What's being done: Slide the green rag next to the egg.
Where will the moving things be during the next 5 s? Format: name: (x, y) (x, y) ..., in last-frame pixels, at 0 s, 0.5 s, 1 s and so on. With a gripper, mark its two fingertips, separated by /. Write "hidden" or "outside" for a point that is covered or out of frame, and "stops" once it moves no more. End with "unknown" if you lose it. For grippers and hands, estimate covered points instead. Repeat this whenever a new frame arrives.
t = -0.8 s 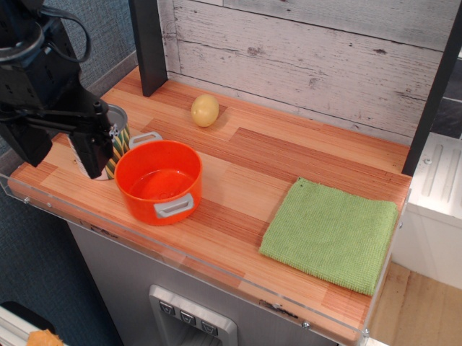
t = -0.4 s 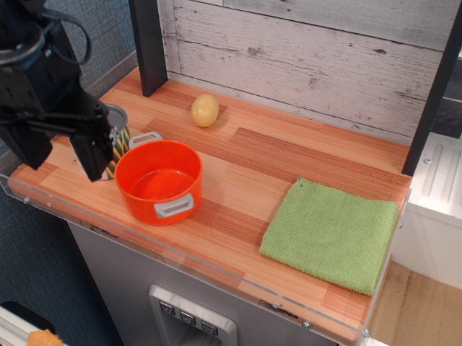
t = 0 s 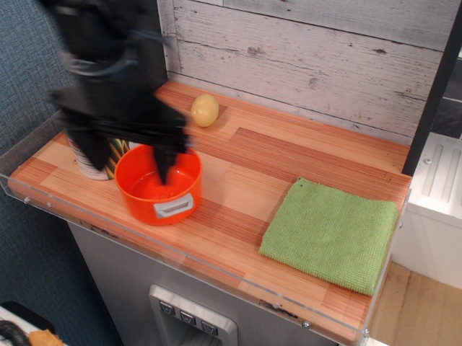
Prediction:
green rag: (331, 233) (331, 233) (331, 233) (332, 231) (331, 218) (319, 194) (302, 174) (284, 155) (270, 142) (256, 141) (252, 141)
black robot gripper: (100, 169)/(164, 182) (227, 196)/(265, 205) (295, 221)/(313, 225) (315, 234)/(325, 235) (312, 224)/(322, 226) (301, 200)/(310, 202) (284, 180)/(293, 182) (267, 160)/(275, 162) (253, 146)/(268, 150) (236, 143)/(274, 152) (235, 123)/(280, 132)

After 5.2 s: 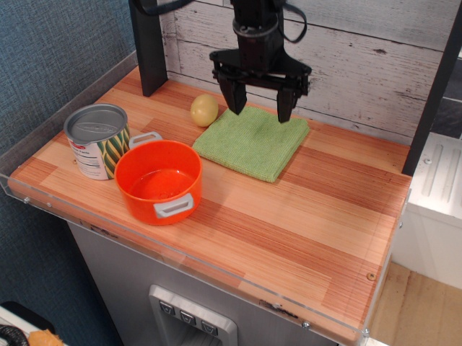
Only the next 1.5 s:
black robot gripper: (237, 114)/(283, 123) (230, 99)/(280, 109) (235, 106)/(295, 119) (217, 117)/(287, 134)

